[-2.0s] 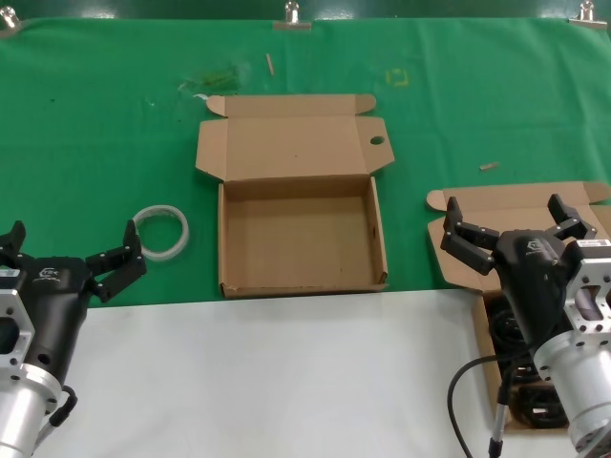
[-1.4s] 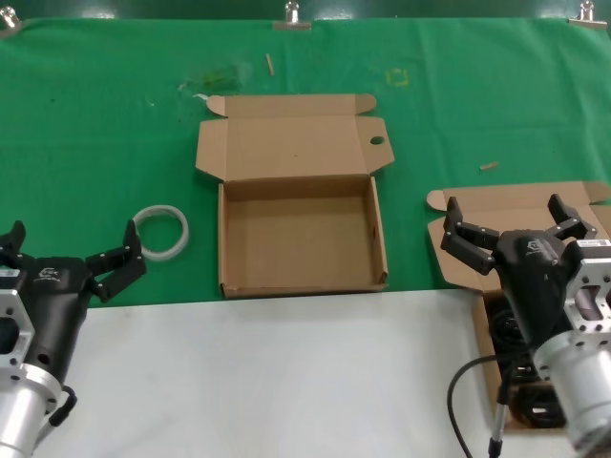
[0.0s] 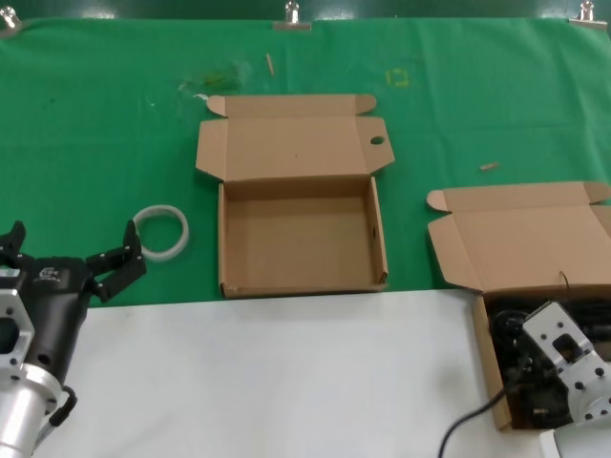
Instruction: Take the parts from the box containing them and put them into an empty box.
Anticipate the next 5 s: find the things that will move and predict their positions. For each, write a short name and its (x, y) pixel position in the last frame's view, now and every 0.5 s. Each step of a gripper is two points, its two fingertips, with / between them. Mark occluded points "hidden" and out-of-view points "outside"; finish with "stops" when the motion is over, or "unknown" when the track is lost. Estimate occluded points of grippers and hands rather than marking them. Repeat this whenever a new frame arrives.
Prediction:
bundled black power cable: (559, 323) (559, 323) (559, 323) (559, 323) (558, 321) (555, 318) (552, 309) (541, 302) (527, 295) (489, 258) (353, 181)
cardboard box full of cables: (546, 303) (546, 303) (546, 303) (546, 303) (546, 303) (546, 303) (545, 303) (539, 302) (532, 301) stops
robot's right gripper: (548, 370)/outside outside outside outside (602, 346)/outside (589, 338)/outside (585, 326)/(608, 296) (583, 321)/(593, 308) (563, 306)/(571, 295) (533, 270)/(541, 260) (357, 179)/(365, 170)

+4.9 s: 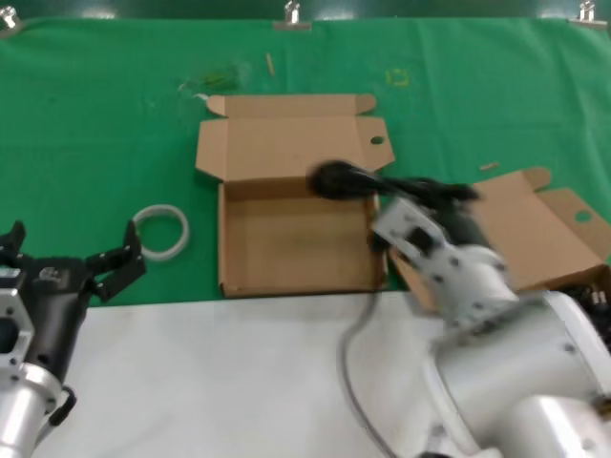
bundled black power cable: (391, 187) (199, 157) (275, 182) (279, 189) (301, 202) (315, 210) (323, 220) (329, 232) (332, 239) stops
robot's right gripper: (402, 194)/(411, 184) (227, 170)/(236, 160) (294, 195)/(303, 187) (299, 203)/(308, 194) (320, 216)/(328, 208) (335, 227)/(344, 219) (336, 228)/(346, 219) (330, 234)/(353, 214) (325, 241)/(374, 200) (342, 219)/(418, 181) (370, 200)/(462, 174)

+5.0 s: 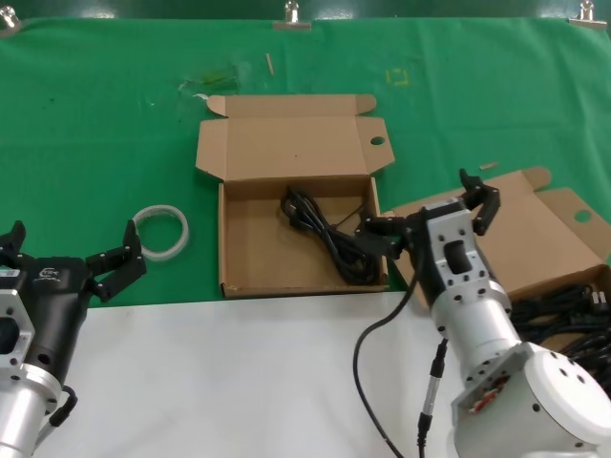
robot's right gripper: (370, 200)/(462, 174) (402, 190)/(499, 176) (434, 192)/(532, 188) (454, 201)/(551, 201) stops

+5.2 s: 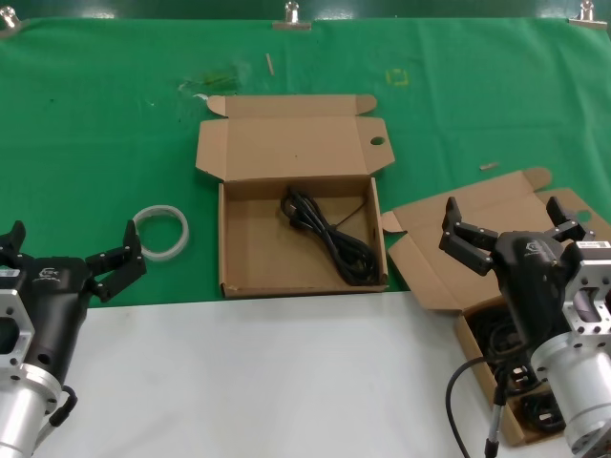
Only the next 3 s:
cardboard box full of cables: (529, 301) (534, 302) (538, 303) (544, 303) (554, 302) stops

